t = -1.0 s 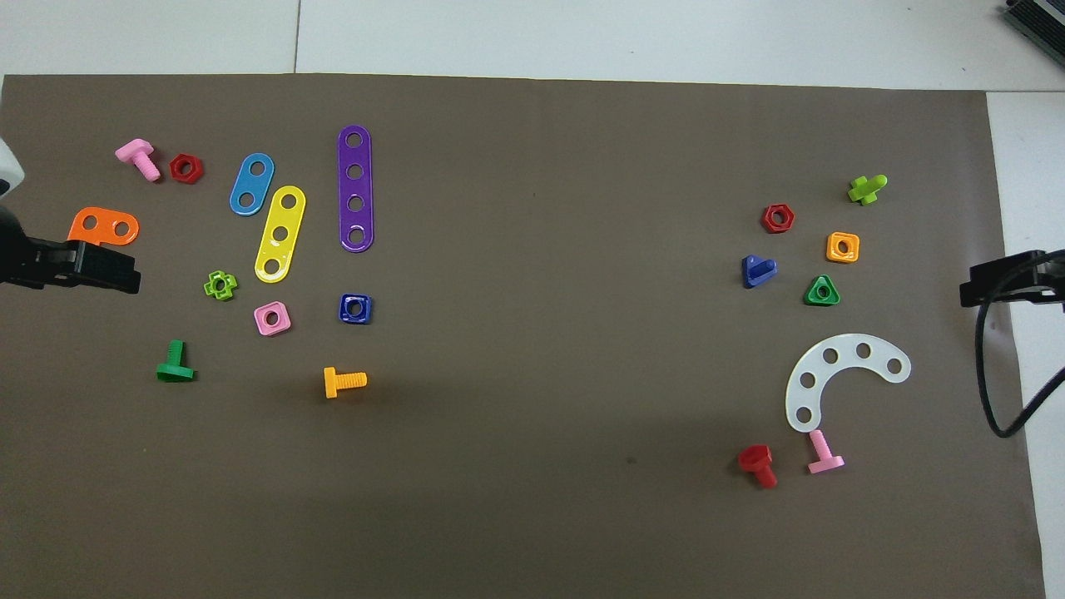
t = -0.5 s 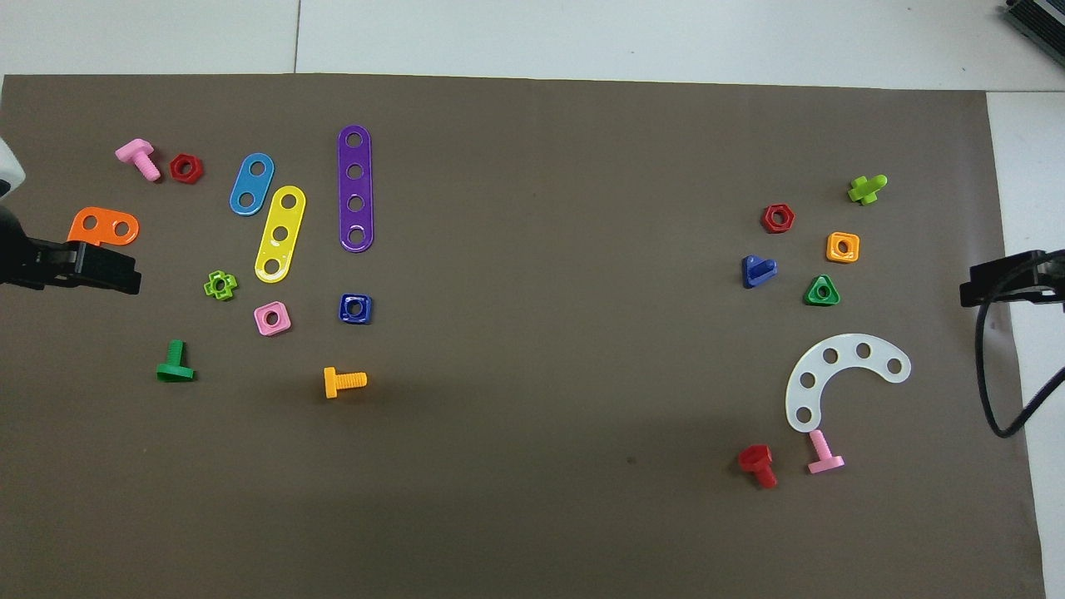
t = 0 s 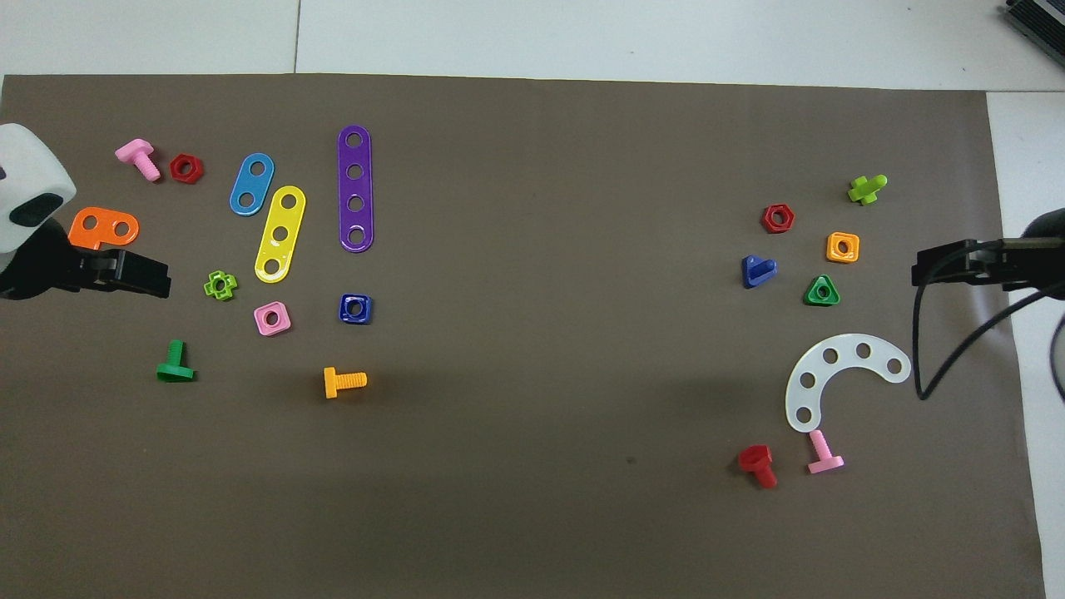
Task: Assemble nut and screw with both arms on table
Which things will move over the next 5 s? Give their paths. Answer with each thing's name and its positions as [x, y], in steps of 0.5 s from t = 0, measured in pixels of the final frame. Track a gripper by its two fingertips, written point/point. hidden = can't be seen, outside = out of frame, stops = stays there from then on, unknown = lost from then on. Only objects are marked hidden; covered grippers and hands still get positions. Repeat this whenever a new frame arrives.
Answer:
blue square nut: [354, 308] [354, 308] [354, 308] [354, 308] [354, 308] [354, 308] [354, 308] [352, 307] [357, 296] [368, 277] [431, 271]
blue triangular-head screw: [759, 270] [759, 270] [759, 270] [759, 270] [759, 270] hidden hidden hidden hidden [474, 271] [474, 271]
robot's left gripper: [175, 287]/[93, 283] [291, 291]/[227, 290] [351, 299]/[295, 299] [376, 300]/[327, 299] [374, 302]/[332, 298] [372, 304]/[334, 300] [370, 306]/[337, 301] [367, 305]/[340, 302] [360, 294]/[332, 290] [365, 268]/[336, 268] [449, 266]/[420, 269]
robot's right gripper: [968, 270]/[886, 269] [803, 243]/[745, 254] [791, 256]/[749, 268] [778, 263]/[755, 270] [771, 266]/[760, 269] [735, 223]/[722, 226] [574, 245]/[561, 246] [497, 259]/[485, 259] [484, 266]/[472, 266] [521, 246]/[472, 242] [727, 197]/[655, 186]

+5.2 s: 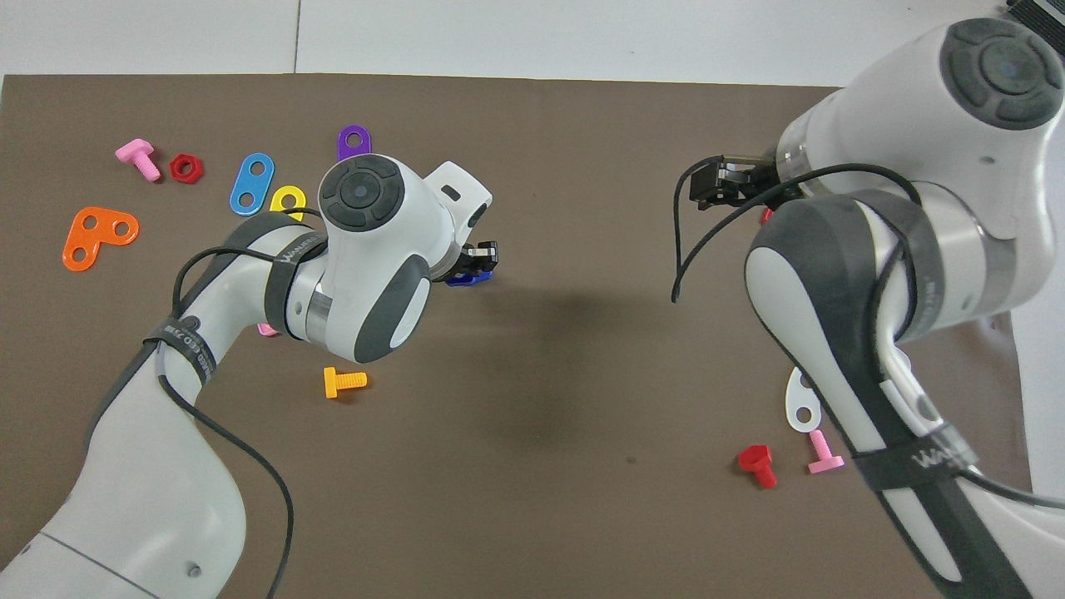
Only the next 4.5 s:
robot's left gripper: [473, 265]/[444, 268] [486, 267]/[457, 270] [484, 258]/[455, 261] [484, 256]/[456, 260] [485, 258]/[457, 262] [484, 265]/[457, 269] [496, 256]/[443, 262] [455, 233]/[394, 241] [247, 224]/[176, 221] [169, 248]/[90, 248]
robot's right gripper: [778, 211]/[704, 201] [935, 296]/[859, 289] [1051, 291]/[960, 285] outside/[973, 290] outside/[969, 290] [1059, 303]/[963, 294] stops

